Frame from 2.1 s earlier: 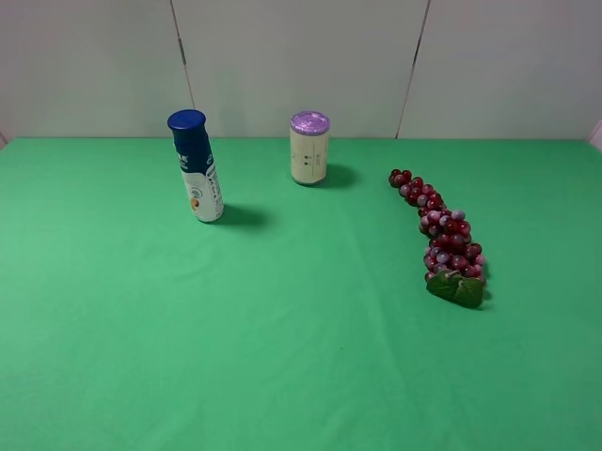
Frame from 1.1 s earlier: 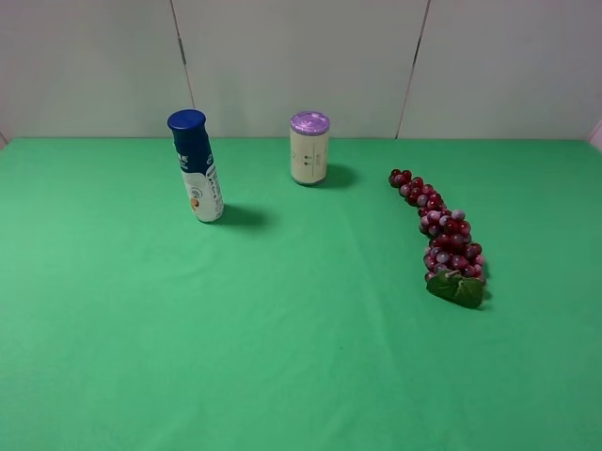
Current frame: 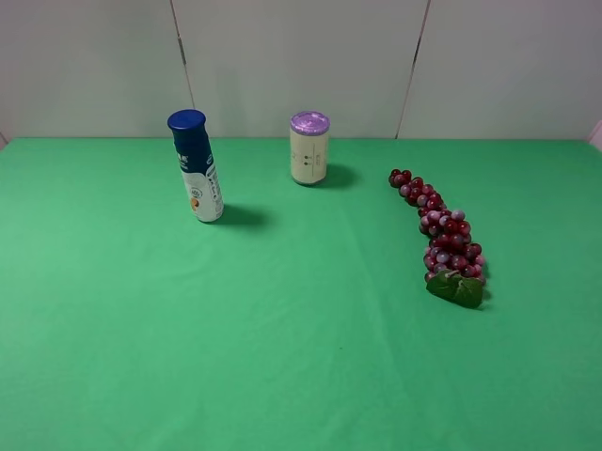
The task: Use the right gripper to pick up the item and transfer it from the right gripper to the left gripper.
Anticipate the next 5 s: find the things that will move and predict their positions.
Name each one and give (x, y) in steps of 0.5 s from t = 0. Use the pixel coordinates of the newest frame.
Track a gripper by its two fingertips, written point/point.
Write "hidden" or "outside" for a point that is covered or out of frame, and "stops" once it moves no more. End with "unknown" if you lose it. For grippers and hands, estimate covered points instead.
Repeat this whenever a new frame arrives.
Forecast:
bunch of red grapes with green leaf: (446, 240) (446, 240) (446, 240) (446, 240) (445, 239) (443, 239) (440, 238) (446, 224) (461, 192) (473, 133) (421, 107)
right gripper: outside outside outside outside (427, 234)/(488, 234) (431, 238)/(473, 239) (435, 241)/(459, 244) (445, 222)/(458, 225) (462, 173)/(474, 175) (471, 101)/(484, 105) (415, 70)/(426, 78)

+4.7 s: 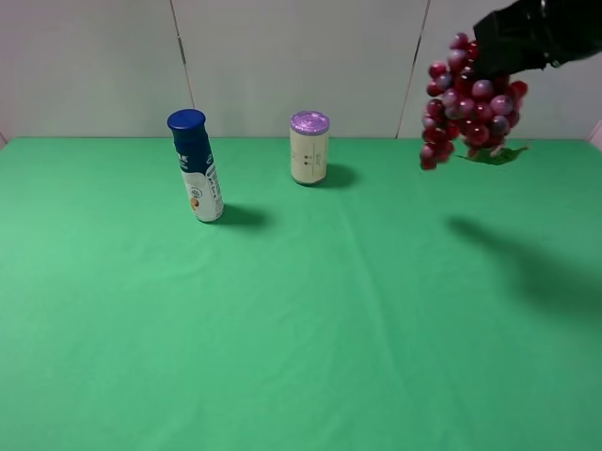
bunch of red grapes with green leaf: (471, 101) (392, 111) (374, 115) (356, 125) (334, 138) (336, 136) (334, 118) (333, 100) (332, 101) (331, 107) (330, 120)
left gripper: outside outside outside outside outside (79, 113)/(105, 191) (143, 102)/(160, 186) (208, 91)/(216, 180) (234, 87)/(245, 175) (250, 84)/(267, 172) (267, 97)/(287, 184)
right gripper: (468, 71)/(480, 76) (385, 69)/(396, 78) (366, 70)/(376, 81) (348, 80)/(358, 91) (326, 93)/(336, 104) (326, 88)/(336, 100) (325, 65)/(335, 77) (323, 41)/(333, 54) (322, 40)/(332, 53) (320, 44)/(331, 57) (319, 59)/(329, 73)

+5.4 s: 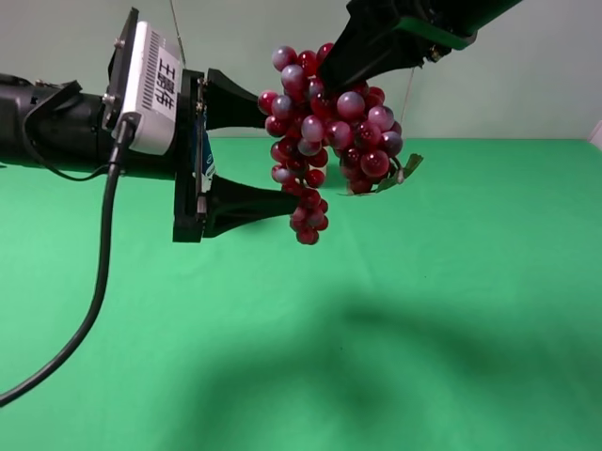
bunch of red grapes with green leaf: (330, 133) (328, 133) (327, 133) (327, 133) (328, 133) (329, 132) (330, 131) (331, 159) (331, 190) stops
left gripper: (280, 115)/(299, 203) (288, 106)/(310, 193) (291, 107)/(312, 192) (297, 127)/(316, 205) (310, 117)/(329, 193) (320, 132)/(335, 185) (330, 146)/(341, 177) (330, 153)/(338, 176) (328, 158)/(334, 177) stops
right gripper: (317, 76)/(327, 90) (315, 78)/(325, 92) (315, 78)/(325, 92) (315, 78)/(325, 92) (315, 78)/(325, 92) (315, 77)/(325, 91) (314, 75)/(325, 90) (310, 55)/(349, 54) (313, 33)/(387, 13) (406, 69)/(493, 56) outside

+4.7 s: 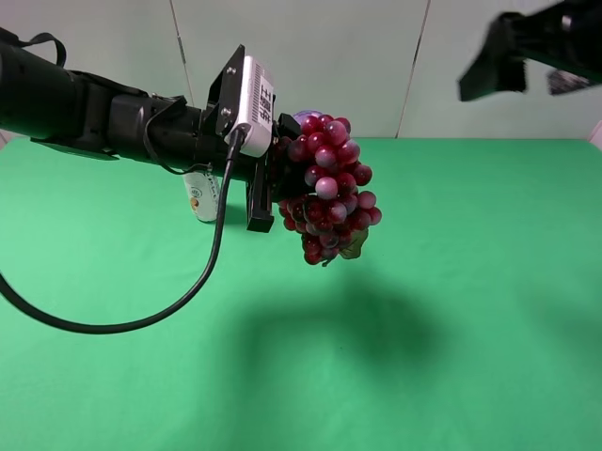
bunch of red grapes with green leaf: (327, 189) (327, 189) (327, 189) (327, 189) (327, 189) (327, 189) (328, 184) (325, 149) (290, 71) (264, 93) (251, 162)
left gripper: (326, 160)/(332, 178) (326, 160)/(332, 178) (326, 160)/(332, 178) (326, 160)/(332, 178) (326, 160)/(332, 178) (326, 160)/(332, 178) (326, 154)/(332, 172) (319, 115)/(325, 134) (283, 31)/(292, 46) (257, 67)/(268, 80) (242, 145)/(254, 157)

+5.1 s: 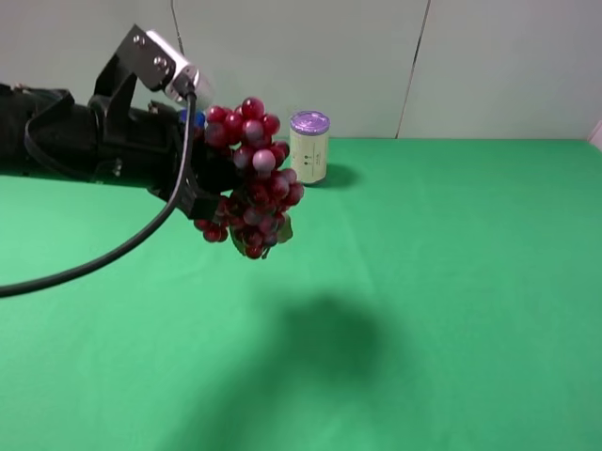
bunch of red grapes with green leaf: (249, 179) (218, 193) (186, 206) (155, 219) (141, 218) (121, 217) (93, 211) (68, 205) (62, 192) (74, 199) (108, 208)
left gripper: (239, 164)/(251, 176) (209, 180)/(222, 191) (179, 195)/(193, 205) (149, 211)/(164, 220) (133, 209)/(148, 217) (111, 207)/(128, 212) (82, 202)/(99, 205) (57, 195)/(75, 198) (52, 183)/(68, 187) (64, 190)/(81, 194) (57, 188)/(101, 198)

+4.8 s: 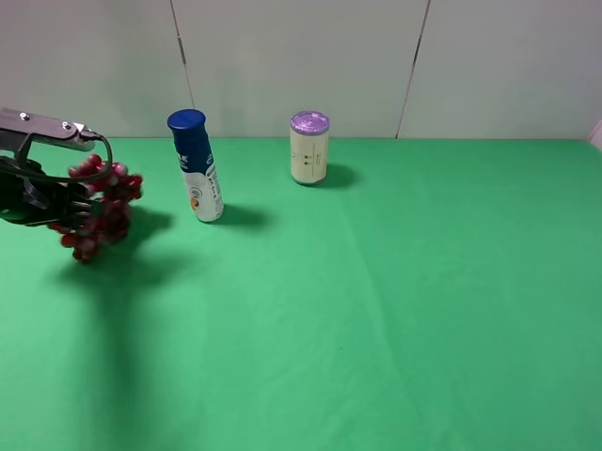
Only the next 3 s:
bunch of red grapes with green leaf: (99, 205) (122, 213) (136, 219) stops
left gripper: (60, 195)/(100, 205) (53, 179)/(103, 188) (49, 169)/(104, 179) outside outside outside outside

